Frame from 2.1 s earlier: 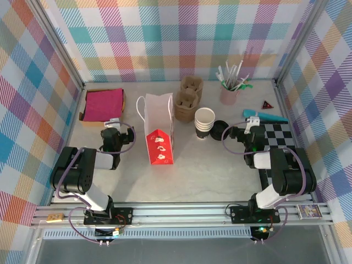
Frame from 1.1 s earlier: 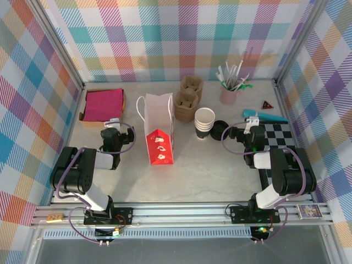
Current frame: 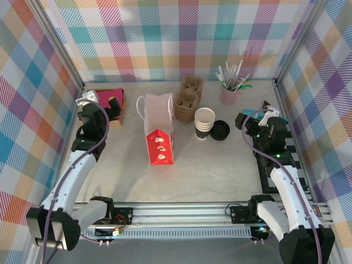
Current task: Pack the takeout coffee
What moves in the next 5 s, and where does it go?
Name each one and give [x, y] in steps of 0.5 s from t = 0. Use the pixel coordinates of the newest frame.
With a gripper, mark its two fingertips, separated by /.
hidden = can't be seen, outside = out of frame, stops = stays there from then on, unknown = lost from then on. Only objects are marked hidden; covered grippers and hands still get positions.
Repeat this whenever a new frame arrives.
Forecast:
black paper coffee cup: [204, 121] [204, 121] [204, 121] [204, 121] [204, 121] [204, 121] [204, 121] [204, 121] [204, 120] [203, 114] [205, 107]
robot's left gripper: [90, 108]/[111, 100] [93, 113]/[114, 105] [104, 132]/[121, 127] [106, 146]/[122, 141] [106, 150]/[122, 144] [106, 149]/[121, 144] [105, 149]/[120, 144] [105, 150]/[120, 144] [104, 150]/[119, 144] [101, 147]/[116, 142] [99, 143]/[114, 139]
robot's right gripper: [240, 115]/[258, 120] [235, 112]/[251, 118] [227, 116]/[238, 119] [216, 113]/[226, 114] [212, 115]/[221, 116] [209, 113]/[218, 113] [209, 115]/[217, 115] [211, 115]/[215, 115] [213, 115]/[213, 115] [213, 109]/[213, 109] [214, 103]/[215, 103]

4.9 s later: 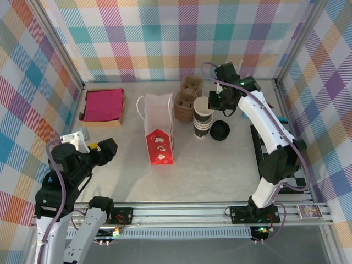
black paper coffee cup: [203, 110] [207, 100] [216, 125] [211, 147] [210, 146] [208, 151] stops
red and white paper bag: [159, 129] [159, 129] [159, 129] [159, 129] [159, 129] [159, 129] [159, 129] [158, 128] [155, 123] [153, 120] [153, 120]
robot's left gripper: [98, 143]/[113, 139] [105, 140]/[118, 140] [121, 145]/[127, 149] [123, 119]/[127, 124] [190, 138]/[199, 152] [185, 172]/[195, 184] [188, 167]/[199, 178] [185, 162]/[197, 171] [181, 157]/[192, 164] stops
robot's right gripper: [213, 106]/[214, 106] [219, 98]/[220, 98] [229, 122]/[230, 122] [222, 142]/[223, 142] [220, 142]/[220, 142] [218, 145]/[219, 145] [216, 146]/[217, 146] [215, 148]/[218, 148] [214, 148]/[224, 148] [222, 133]/[233, 134] [218, 128]/[225, 129]

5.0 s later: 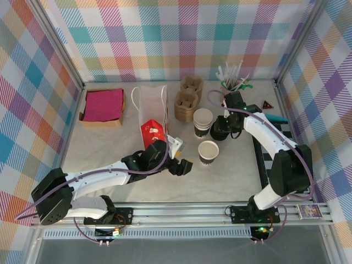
robot's left gripper: [180, 154]/[192, 163] [173, 154]/[185, 162] [169, 154]/[182, 163] [167, 154]/[180, 162] [166, 154]/[180, 162] [166, 153]/[179, 161] [166, 153]/[179, 162] [166, 153]/[179, 162] [165, 153]/[179, 162] stops
robot's right gripper: [218, 128]/[225, 128] [214, 130]/[221, 129] [213, 130]/[220, 130] [211, 132]/[218, 131] [211, 134]/[217, 132] [213, 133]/[217, 133] [215, 134]/[218, 133] [217, 132]/[219, 131] stops

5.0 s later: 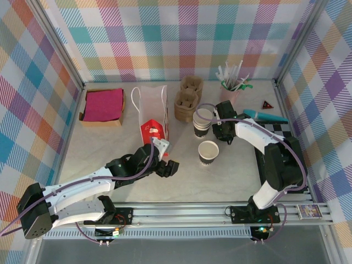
black plastic lid: [223, 131] [223, 131] [222, 130] [219, 122] [215, 113] [211, 106] [205, 103] [200, 100] [201, 103] [201, 102] [199, 99]
robot's left gripper: [163, 155]/[177, 163] [163, 155]/[176, 163] [162, 155]/[176, 163] [164, 153]/[177, 161] [173, 142]/[184, 150] [189, 123]/[188, 131] [203, 105]/[190, 114] [201, 100]/[187, 106] [199, 101]/[191, 104] [197, 99]/[190, 102] [195, 97]/[189, 99]
robot's right gripper: [218, 132]/[221, 131] [218, 132]/[220, 132] [220, 128]/[220, 128] [223, 121]/[223, 121] [216, 121]/[216, 121] [216, 102]/[216, 102] [214, 102]/[214, 102] [209, 105]/[208, 105] [212, 109]/[212, 109] [214, 109]/[214, 109] [213, 110]/[210, 107]

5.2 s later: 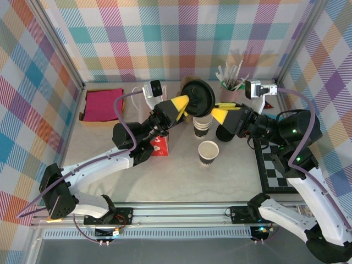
black plastic lid: [198, 98] [211, 163] [212, 207] [212, 207] [212, 207] [213, 207] [213, 207] [209, 187] [203, 160] [190, 132] [184, 116]
robot's left gripper: [195, 96]/[188, 98] [196, 98]/[190, 100] [193, 123]/[195, 126] [170, 156]/[180, 159] [157, 162]/[168, 163] [147, 164]/[158, 164] [144, 165]/[155, 164] [143, 164]/[154, 163] [153, 154]/[162, 157] [178, 136]/[181, 138] [184, 124]/[181, 127]
robot's right gripper: [212, 111]/[210, 107] [217, 114]/[216, 109] [225, 132]/[232, 133] [216, 174]/[227, 174] [201, 201]/[212, 197] [199, 206]/[207, 204] [200, 207]/[206, 206] [201, 206]/[204, 205] [209, 155]/[210, 155] [189, 130]/[189, 130] [185, 115]/[185, 115]

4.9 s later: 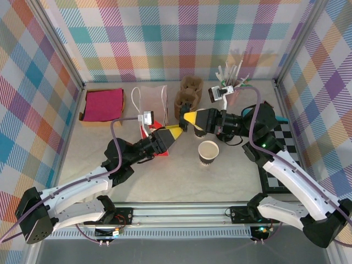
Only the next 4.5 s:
black plastic lid: [184, 117] [185, 111] [189, 113] [191, 113] [192, 112] [194, 113] [196, 115] [199, 120] [202, 127] [206, 134]
robot's left gripper: [183, 126]/[181, 129] [185, 115]/[178, 117] [187, 114]/[182, 114] [186, 113]/[183, 113] [185, 111]/[183, 111] [186, 111]/[184, 111] [188, 111]/[186, 111] [191, 114]/[189, 113] [195, 118]/[194, 117] [199, 130]/[199, 129]
robot's right gripper: [186, 116]/[185, 117] [187, 111]/[186, 111] [193, 113]/[193, 113] [197, 114]/[197, 114] [199, 115]/[198, 115] [202, 118]/[202, 119] [204, 119]/[205, 120] [209, 122]/[210, 124] [218, 128]/[221, 131] [225, 133]/[233, 137]

